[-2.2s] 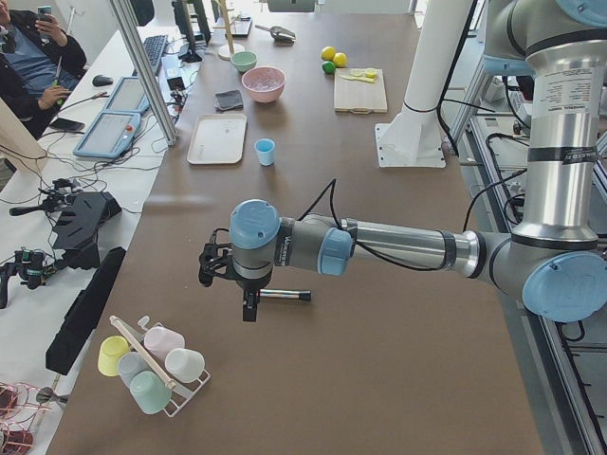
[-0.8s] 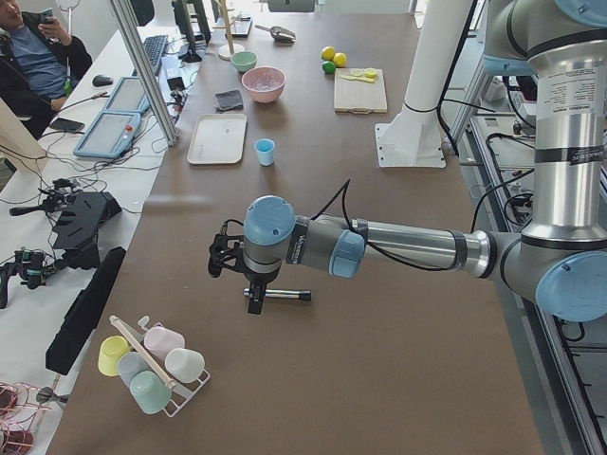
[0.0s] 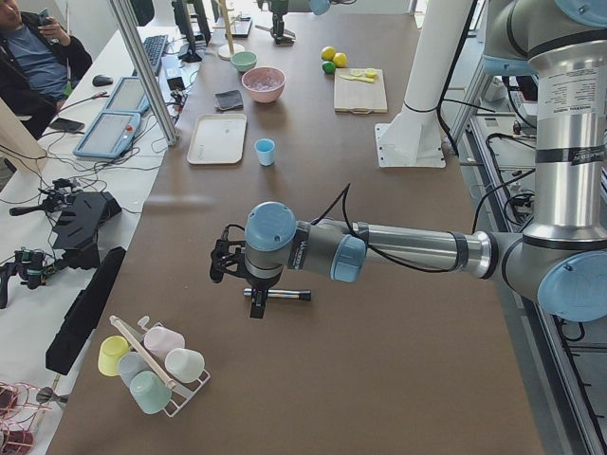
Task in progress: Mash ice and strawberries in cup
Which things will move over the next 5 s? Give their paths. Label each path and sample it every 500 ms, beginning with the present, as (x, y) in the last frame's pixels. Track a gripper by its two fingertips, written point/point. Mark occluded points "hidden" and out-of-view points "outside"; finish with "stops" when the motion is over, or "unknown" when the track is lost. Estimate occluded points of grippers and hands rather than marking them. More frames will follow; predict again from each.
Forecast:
clear ice cube: (262, 86) (262, 86) (262, 86) (262, 86) (262, 86) (262, 86) (259, 84) (259, 92) (262, 108) hidden hidden
robot's right gripper: (277, 46)/(274, 36) (273, 74)/(268, 63) (265, 81)/(257, 71) (262, 86)/(253, 76) (263, 92)/(254, 83) (260, 91)/(256, 87) (258, 88)/(255, 85) (254, 81)/(252, 78) (260, 109)/(260, 106) (259, 134)/(260, 131) (259, 139)/(260, 136)

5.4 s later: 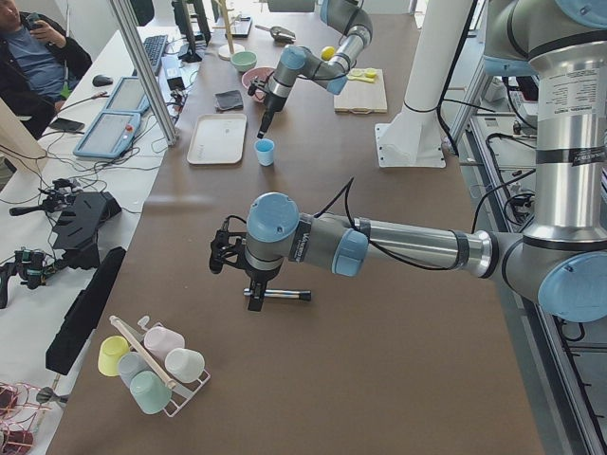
robot's right gripper: (259, 139)/(262, 131) (262, 108)/(263, 98) (265, 83)/(268, 75) (263, 75)/(270, 66) (262, 78)/(271, 70) (267, 85)/(273, 79) (269, 88)/(276, 82) (270, 90)/(275, 85) (270, 93)/(274, 89) (266, 91)/(269, 88) (265, 77)/(268, 75)

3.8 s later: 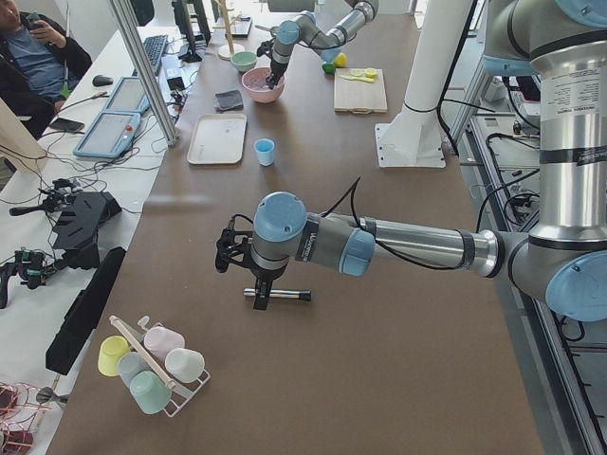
robot's right gripper: (270, 91)/(275, 86) (268, 94)/(271, 91) (265, 82)/(268, 79) (262, 90)/(265, 87) (249, 124)/(252, 122) (254, 140)/(257, 138) (257, 143)/(260, 140) (255, 142)/(260, 136) (252, 120)/(259, 109) (252, 94)/(255, 82) (254, 84)/(255, 71)

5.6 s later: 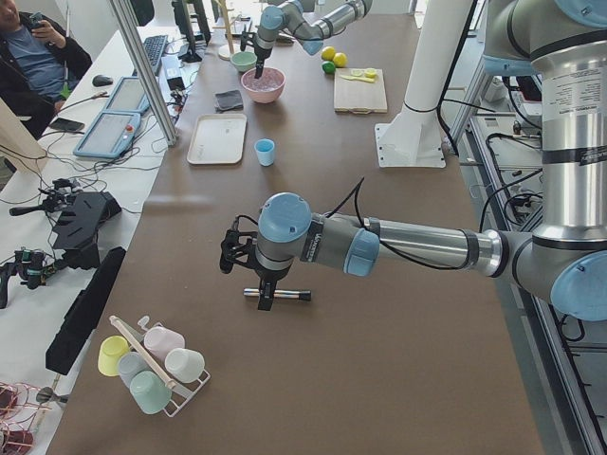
robot's right gripper: (256, 80)/(257, 67) (260, 80)/(258, 66) (262, 80)/(255, 67) (264, 83)/(257, 71) (263, 83)/(258, 75) (262, 82)/(259, 77) (261, 81)/(258, 76) (259, 75)/(257, 70) (260, 97)/(260, 92) (258, 130)/(259, 127) (264, 141)/(265, 138)

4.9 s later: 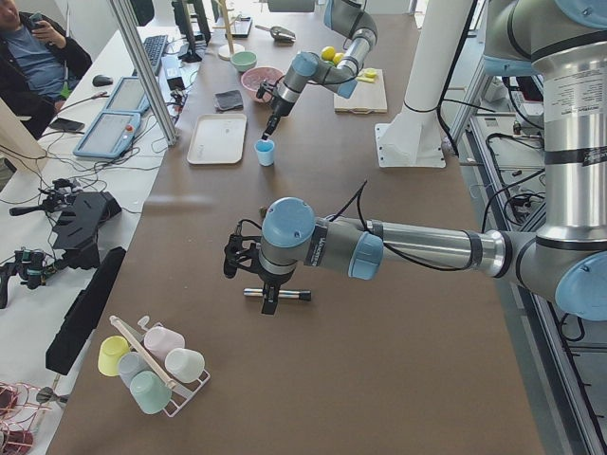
robot's left gripper: (267, 306)/(272, 271) (267, 307)/(272, 272) (266, 306)/(272, 271) (266, 304)/(271, 269) (265, 303)/(271, 268) (264, 301)/(268, 266) (262, 289)/(266, 255) (261, 255)/(264, 227) (259, 222)/(264, 198) (262, 205)/(267, 184) (264, 210)/(270, 192)
robot's right gripper: (263, 141)/(264, 137) (263, 141)/(264, 138) (262, 141)/(264, 137) (262, 142)/(264, 136) (262, 135)/(264, 125) (266, 103)/(265, 94) (270, 60)/(268, 53) (281, 28)/(278, 22) (290, 17)/(287, 10) (293, 14)/(290, 8) (295, 14)/(292, 8)

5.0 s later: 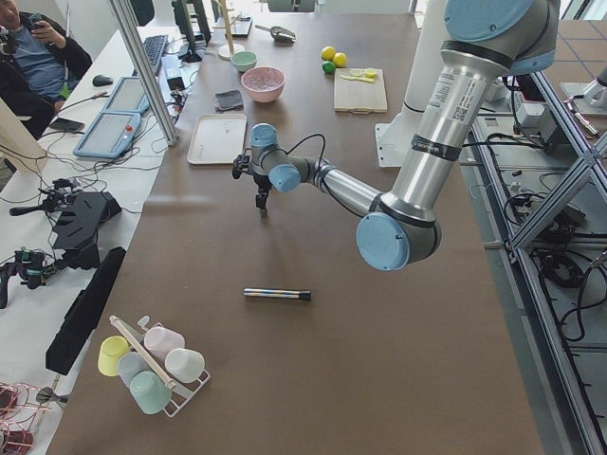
strawberry: (264, 212) (264, 212) (264, 212) (257, 198) (249, 178) (250, 154) hidden hidden hidden hidden hidden
robot's left gripper: (264, 210)/(270, 192) (265, 216)/(271, 200) (264, 218)/(268, 207) (259, 211)/(262, 204) (249, 173)/(252, 166) (256, 154)/(258, 147) (263, 145)/(263, 138) (263, 150)/(264, 138) (259, 164)/(260, 145) (251, 217)/(254, 196) (252, 274)/(255, 250)

